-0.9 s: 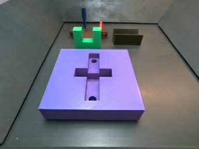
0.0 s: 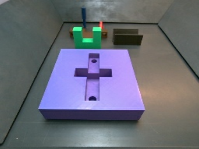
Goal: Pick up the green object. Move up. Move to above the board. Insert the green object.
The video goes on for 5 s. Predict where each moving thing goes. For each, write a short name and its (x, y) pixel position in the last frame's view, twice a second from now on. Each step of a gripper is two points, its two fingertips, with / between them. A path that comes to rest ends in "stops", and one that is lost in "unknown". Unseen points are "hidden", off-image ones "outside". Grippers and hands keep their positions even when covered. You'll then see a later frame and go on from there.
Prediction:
green U-shaped block: (88, 41) (88, 41) (88, 41) (88, 41) (88, 41) (88, 41) (88, 41) (89, 41) (91, 42) (91, 42) (92, 36)
gripper: outside (113, 2)/(91, 2) (119, 14)/(96, 14) (116, 23)/(93, 24) (112, 27)/(89, 27) (111, 35)/(89, 35) (110, 37)/(89, 36) (105, 37)/(95, 37) (105, 38)/(95, 38) (106, 38)/(96, 38) (107, 35)/(97, 35)

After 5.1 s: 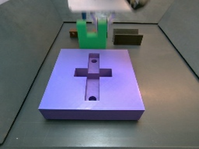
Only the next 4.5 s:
green U-shaped block: (92, 35) (91, 15) hidden hidden hidden (101, 21) (102, 46) (97, 55) (89, 58) (91, 58)
gripper: (107, 30)/(97, 30) outside outside outside outside (127, 11)/(108, 11) (128, 42)/(112, 41) (120, 50)/(104, 50) (112, 53)/(96, 53) (113, 53)/(98, 53)

